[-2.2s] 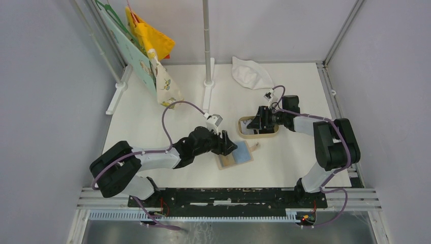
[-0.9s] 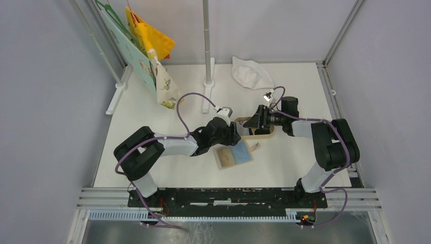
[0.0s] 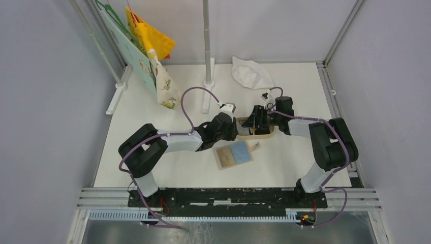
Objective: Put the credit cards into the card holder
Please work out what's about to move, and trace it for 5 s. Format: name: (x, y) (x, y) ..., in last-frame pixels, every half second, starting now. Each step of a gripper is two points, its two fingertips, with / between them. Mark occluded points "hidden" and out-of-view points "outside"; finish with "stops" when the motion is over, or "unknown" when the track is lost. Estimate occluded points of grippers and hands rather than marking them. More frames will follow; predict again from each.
robot's right gripper: (243, 125)/(250, 125) (242, 124)/(248, 125) (241, 123)/(244, 124) (239, 131)/(243, 132) (241, 128)/(246, 128) (243, 129)/(246, 130) (247, 128)/(249, 129) (248, 127)/(250, 128) (242, 129)/(245, 130) stops

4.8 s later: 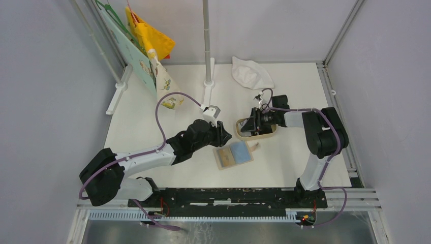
black credit card: (265, 129) (260, 126) (256, 124) (261, 116) (259, 114) (249, 117) (243, 123) (241, 125) (239, 134) (238, 144) (238, 144)
robot's left gripper: (226, 134)/(231, 135) (226, 134)/(231, 135) (226, 134)/(231, 135) (225, 133)/(231, 135) (225, 131)/(237, 138) (236, 135)/(245, 141) (245, 133)/(247, 135) (245, 136)/(245, 136) (234, 149)/(234, 149) (235, 153)/(235, 153) (236, 153)/(236, 153)
robot's right gripper: (241, 130)/(244, 130) (246, 127)/(248, 128) (251, 126)/(252, 126) (261, 121)/(261, 121) (262, 117)/(262, 117) (250, 121)/(250, 121) (244, 127)/(244, 127) (243, 133)/(243, 125) (249, 150)/(244, 132) (247, 152)/(242, 136) (242, 144)/(240, 134)

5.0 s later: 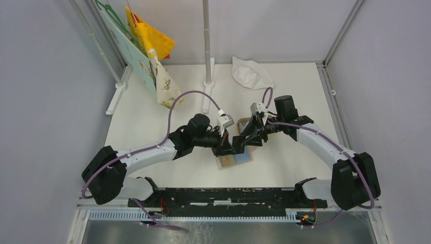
black credit card: (238, 144) (238, 143) (238, 143) (237, 141) (238, 144) (240, 152) (239, 152) (238, 153) (238, 154) stops
robot's left gripper: (236, 153)/(236, 153) (236, 152)/(236, 152) (235, 151)/(235, 151) (235, 150)/(235, 150) (224, 143)/(229, 147) (221, 151)/(223, 151) (216, 149)/(221, 150) (217, 152)/(220, 154) (218, 155)/(220, 156) stops
robot's right gripper: (241, 144)/(240, 136) (241, 141)/(240, 136) (240, 141)/(239, 136) (240, 139)/(240, 137) (240, 140)/(240, 140) (242, 148)/(242, 148) (241, 148)/(241, 148) (241, 149)/(241, 149) (241, 151)/(241, 151) stops

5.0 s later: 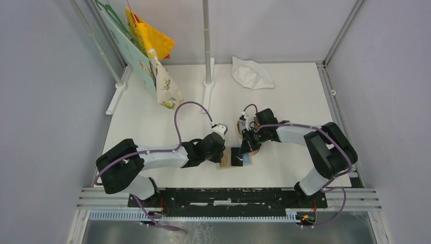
black credit card: (237, 156) (236, 157) (236, 157) (236, 157) (236, 157) (235, 157) (235, 157) (232, 158) (229, 159) stops
robot's left gripper: (221, 154)/(222, 155) (221, 154)/(222, 155) (221, 154)/(222, 155) (221, 154)/(222, 155) (221, 152)/(223, 153) (221, 152)/(223, 153) (220, 152)/(221, 153) (218, 152)/(220, 153) (218, 153)/(219, 153) (207, 152)/(207, 152) (207, 157)/(207, 157)
robot's right gripper: (240, 153)/(240, 153) (239, 154)/(239, 154) (239, 154)/(239, 154) (238, 154)/(238, 154) (238, 154)/(238, 154) (238, 154)/(238, 154) (238, 154)/(238, 154) (236, 154)/(236, 154) (231, 155)/(231, 155) stops

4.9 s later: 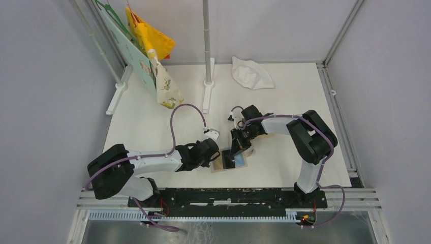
black credit card: (228, 159) (228, 159) (227, 159) (226, 160) (228, 159) (232, 156) (234, 154) (235, 154) (237, 155) (238, 154) (240, 152)
tan and blue card holder: (228, 160) (228, 160) (228, 160) (229, 160) (231, 159) (234, 156) (237, 155) (238, 154) (240, 155) (241, 154) (242, 152)
robot's left gripper: (206, 157)/(206, 157) (209, 157)/(209, 157) (209, 157)/(209, 157) (210, 156)/(210, 156) (211, 158)/(211, 158) (211, 160)/(211, 160) (212, 161)/(212, 161) (216, 161)/(216, 161) (218, 160)/(218, 160) stops
robot's right gripper: (231, 155)/(231, 155) (230, 155)/(230, 155) (229, 156)/(229, 156) (227, 156)/(228, 156) (227, 155)/(231, 154) (230, 154)/(234, 151) (232, 153)/(237, 148) (233, 153)/(239, 148) (234, 154)/(240, 149) (231, 154)/(237, 150) (237, 152)/(243, 145)

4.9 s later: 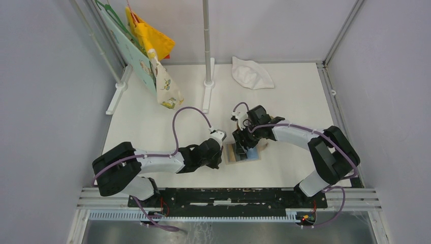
robot's left gripper: (221, 160)/(221, 160) (221, 160)/(221, 160) (219, 157)/(219, 157) (222, 156)/(222, 156) (225, 157)/(225, 157) (224, 158)/(224, 158) (215, 151)/(223, 155) (216, 156)/(226, 158) (217, 155)/(225, 154) (221, 154)/(228, 153) (223, 152)/(231, 151)
robot's right gripper: (236, 152)/(243, 146) (240, 150)/(246, 144) (246, 145)/(246, 145) (245, 147)/(245, 147) (240, 151)/(240, 151) (240, 150)/(240, 149) (238, 146)/(238, 138) (245, 155)/(243, 137) (249, 150)/(247, 131) (254, 144)/(254, 142) (263, 148)/(263, 147)

